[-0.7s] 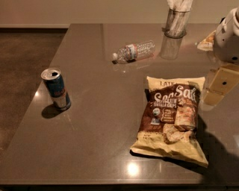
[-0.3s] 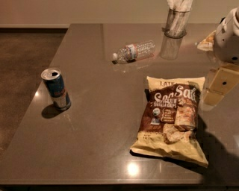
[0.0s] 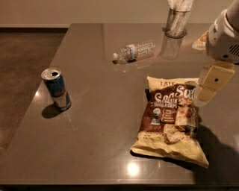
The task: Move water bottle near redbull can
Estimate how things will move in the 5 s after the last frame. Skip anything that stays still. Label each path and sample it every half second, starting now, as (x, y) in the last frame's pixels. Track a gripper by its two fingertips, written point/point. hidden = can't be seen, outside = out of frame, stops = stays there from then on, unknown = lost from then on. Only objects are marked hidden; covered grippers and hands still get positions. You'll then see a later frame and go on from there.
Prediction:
robot gripper: (199, 104)/(193, 47) (184, 94)/(180, 44) (173, 81)/(170, 40) (163, 70)/(161, 35) (153, 62)/(151, 29) (142, 62)/(140, 26) (139, 64)/(133, 29) (139, 65)/(128, 32) (143, 66)/(127, 35) (142, 65)/(131, 43) (140, 62)/(135, 47)

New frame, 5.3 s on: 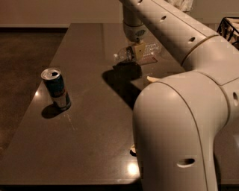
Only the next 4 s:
clear plastic water bottle: (138, 52) (134, 55) (125, 64) (110, 75) (102, 84) (97, 89) (94, 91) (90, 94) (89, 95)
robot gripper: (139, 60)/(135, 46) (136, 63)/(133, 48) (127, 72)/(124, 56) (113, 85)/(110, 68) (106, 93)/(101, 77) (101, 98)/(96, 82) (97, 101)/(93, 85) (94, 104)/(89, 87) (93, 107)/(86, 85)

